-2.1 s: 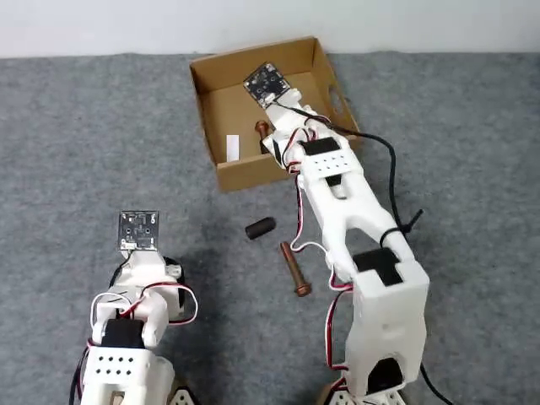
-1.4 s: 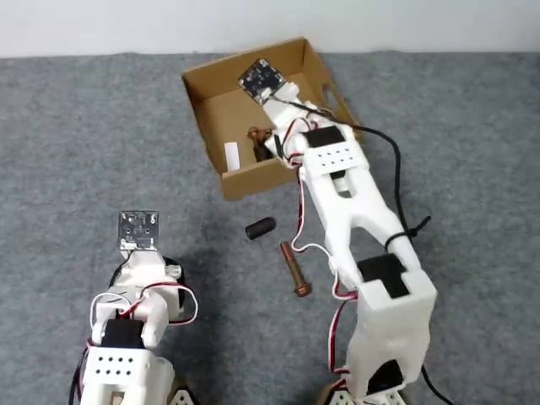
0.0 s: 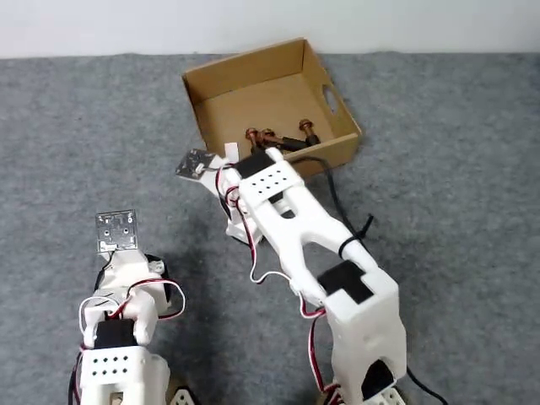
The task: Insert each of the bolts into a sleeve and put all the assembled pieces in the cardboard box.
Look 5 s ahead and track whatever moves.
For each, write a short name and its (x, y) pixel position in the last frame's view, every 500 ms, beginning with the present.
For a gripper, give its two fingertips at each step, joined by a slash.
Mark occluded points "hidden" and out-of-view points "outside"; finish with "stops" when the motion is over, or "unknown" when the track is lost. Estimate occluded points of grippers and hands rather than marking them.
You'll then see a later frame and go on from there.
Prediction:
black sleeve: hidden hidden hidden hidden (332, 256) (349, 258) (378, 262) (408, 265) (413, 266) stops
left gripper: (142, 257)/(151, 257) (142, 257)/(151, 257) (142, 257)/(151, 257) (142, 257)/(151, 257) (142, 257)/(151, 257) (157, 253)/(166, 255) (182, 245)/(192, 252) (208, 238)/(217, 249) (241, 242)/(244, 257) (277, 250)/(271, 268) (292, 258)/(285, 276)
right gripper: (257, 237)/(270, 215) (262, 237)/(270, 219) (265, 236)/(270, 222) (290, 245)/(300, 236) (316, 254)/(330, 250) (343, 259)/(359, 256) (372, 262)/(387, 258) (402, 264)/(415, 259) (408, 265)/(421, 259) stops

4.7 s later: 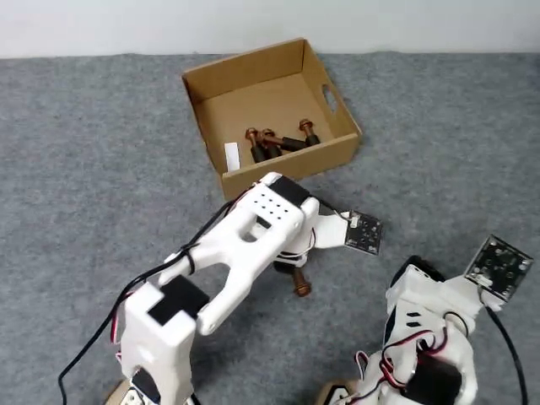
black sleeve: (413, 266) (413, 266) (413, 266) (413, 266) (413, 266) (413, 266) (410, 264) (403, 259) (376, 258) (334, 268) (296, 276)
copper bolt: (295, 269) (299, 269) (299, 270) (277, 265) (255, 260) (255, 262) (255, 262) (253, 257) (251, 239) (226, 232) (227, 221)
left gripper: (287, 251)/(279, 270) (295, 261)/(288, 279) (298, 264)/(291, 280) (278, 258)/(276, 273) (259, 253)/(262, 267) (254, 256)/(257, 274) (253, 257)/(257, 273) (251, 250)/(257, 260) (245, 237)/(255, 244) (217, 228)/(235, 232) (213, 215)/(237, 215)
right gripper: (408, 265)/(421, 259) (408, 265)/(421, 259) (408, 265)/(421, 259) (408, 265)/(421, 259) (408, 265)/(421, 259) (408, 265)/(421, 259) (404, 263)/(418, 257) (396, 257)/(411, 252) (369, 255)/(384, 251) (323, 263)/(343, 259) (283, 273)/(303, 264)

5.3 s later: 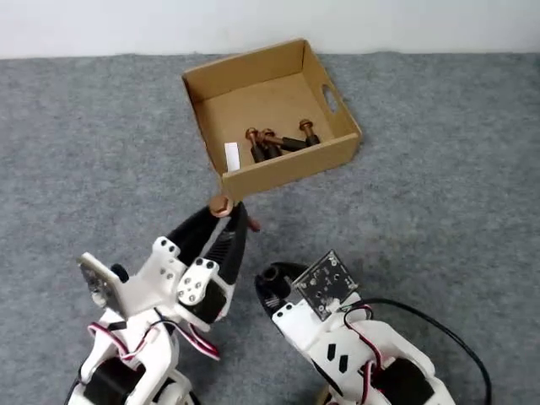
black sleeve: (273, 279) (273, 278) (273, 278) (273, 278) (273, 278) (273, 280) (286, 273) (331, 236) (327, 143) (271, 111) hidden
copper bolt: (232, 213) (244, 234) (253, 251) (253, 252) (258, 262) (267, 275) (285, 265) (334, 227) (332, 135) hidden hidden
left gripper: (216, 206)/(241, 204) (227, 226)/(251, 225) (235, 241)/(259, 241) (236, 241)/(258, 242) (243, 253)/(266, 256) (250, 258)/(280, 274) (226, 250)/(248, 258) (176, 251)/(187, 253) (166, 258)/(175, 259) stops
right gripper: (260, 279)/(279, 266) (260, 279)/(279, 265) (261, 278)/(279, 264) (260, 279)/(279, 264) (261, 279)/(279, 264) (262, 281)/(279, 265) (274, 268)/(294, 254) (319, 226)/(342, 222) (316, 138)/(339, 135) (263, 112)/(279, 105) (261, 157)/(273, 145)

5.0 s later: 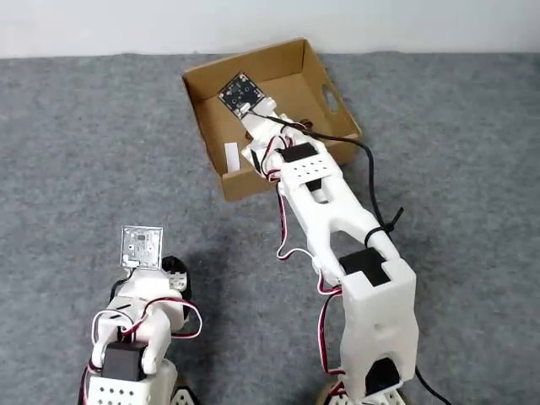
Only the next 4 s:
right gripper: (261, 157)/(273, 145) (260, 159)/(276, 142) (289, 184)/(306, 172) (318, 209)/(336, 201) (337, 234)/(354, 230) (341, 259)/(354, 255) (340, 278)/(351, 273) (359, 294)/(368, 291) (364, 297)/(373, 294)

